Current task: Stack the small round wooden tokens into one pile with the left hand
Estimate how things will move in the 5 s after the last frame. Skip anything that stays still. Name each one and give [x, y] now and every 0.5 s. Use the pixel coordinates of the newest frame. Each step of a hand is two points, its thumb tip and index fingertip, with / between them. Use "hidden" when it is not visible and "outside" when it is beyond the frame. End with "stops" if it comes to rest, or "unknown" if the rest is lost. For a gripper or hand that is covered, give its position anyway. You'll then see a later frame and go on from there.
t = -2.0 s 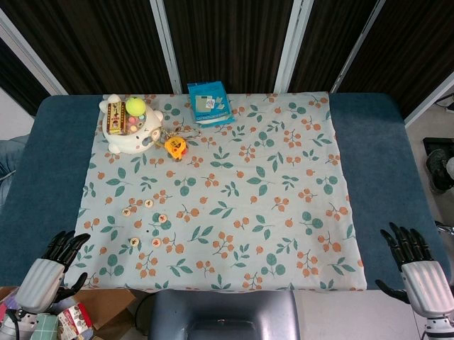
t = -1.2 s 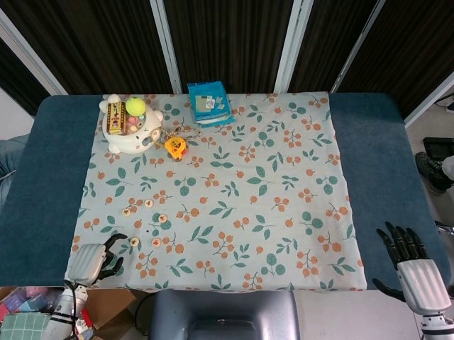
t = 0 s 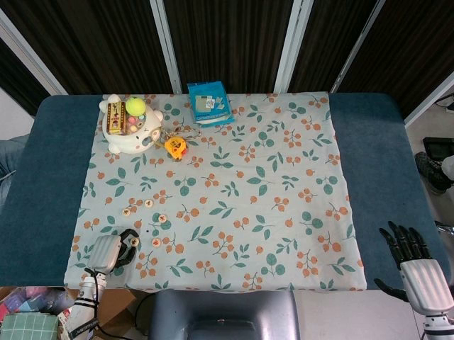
round wooden token with dark character: [134, 242] [134, 242] [137, 241] [154, 238] [158, 240] stops
left robot hand: [134, 247]/[138, 237] [135, 248]/[138, 237] [138, 247]/[140, 236] [154, 244]/[158, 233] [159, 245]/[162, 235] [157, 247]/[161, 236] [156, 247]/[159, 237] [155, 245]/[160, 231] [150, 224]/[153, 209] [164, 224]/[167, 210] [163, 225]/[165, 212]

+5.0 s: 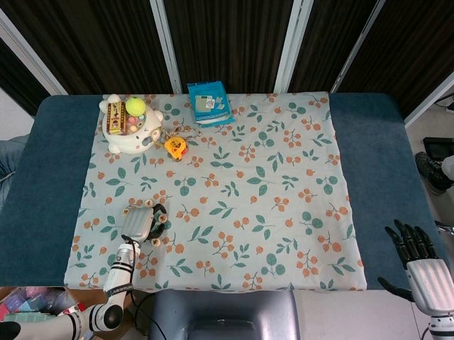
round wooden token with red character: [162, 218] [162, 218] [162, 218] [160, 224] [157, 237] [156, 240] stops
left robot hand: [163, 225]/[165, 212] [163, 224]/[166, 213] [163, 224]/[165, 213] [160, 230]/[162, 219] [157, 242]/[160, 232] [155, 246]/[158, 235] [154, 246]/[157, 236] [153, 247]/[157, 235] [148, 232]/[152, 217] [127, 217]/[129, 203] [129, 217]/[131, 206]

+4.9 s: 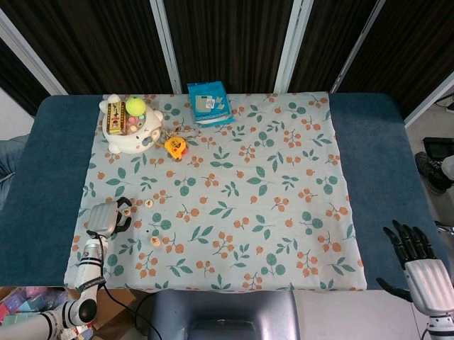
round wooden token with dark character: [126, 212] [126, 212] [126, 213] [125, 214] [125, 215] [125, 215] [124, 215] [131, 213] [151, 234] [152, 237] [154, 239]
left robot hand: [129, 217]/[131, 205] [128, 217]/[130, 206] [128, 218]/[130, 209] [128, 219]/[129, 210] [127, 219]/[129, 210] [126, 220]/[128, 210] [126, 220]/[127, 210] [131, 219]/[133, 209] [151, 240]/[155, 229] [152, 242]/[156, 232] [153, 244]/[157, 234]

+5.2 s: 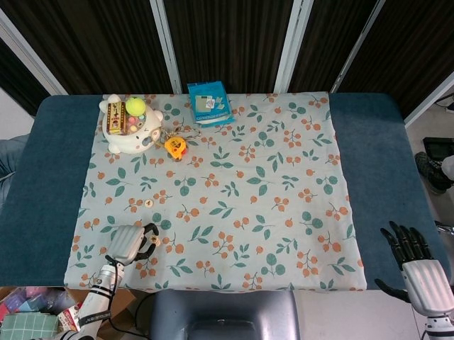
round wooden token with dark character: [148, 203] [148, 203] [148, 203] [148, 203] [148, 203] [149, 204] [149, 204] [147, 204] [148, 213] [149, 228] [154, 237]
left robot hand: [154, 244]/[157, 234] [154, 245]/[160, 232] [150, 230]/[154, 216] [145, 213]/[147, 199] [149, 209]/[151, 196] [149, 209]/[151, 198] [149, 209]/[150, 199] [147, 209]/[149, 199] [147, 218]/[149, 207] [148, 234]/[151, 222] [152, 242]/[156, 232]

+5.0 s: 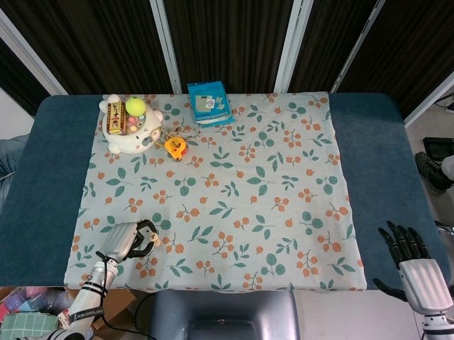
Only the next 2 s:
left robot hand: [152, 242]/[156, 232] [152, 243]/[157, 232] [152, 244]/[157, 233] [151, 244]/[156, 229] [152, 242]/[158, 222]

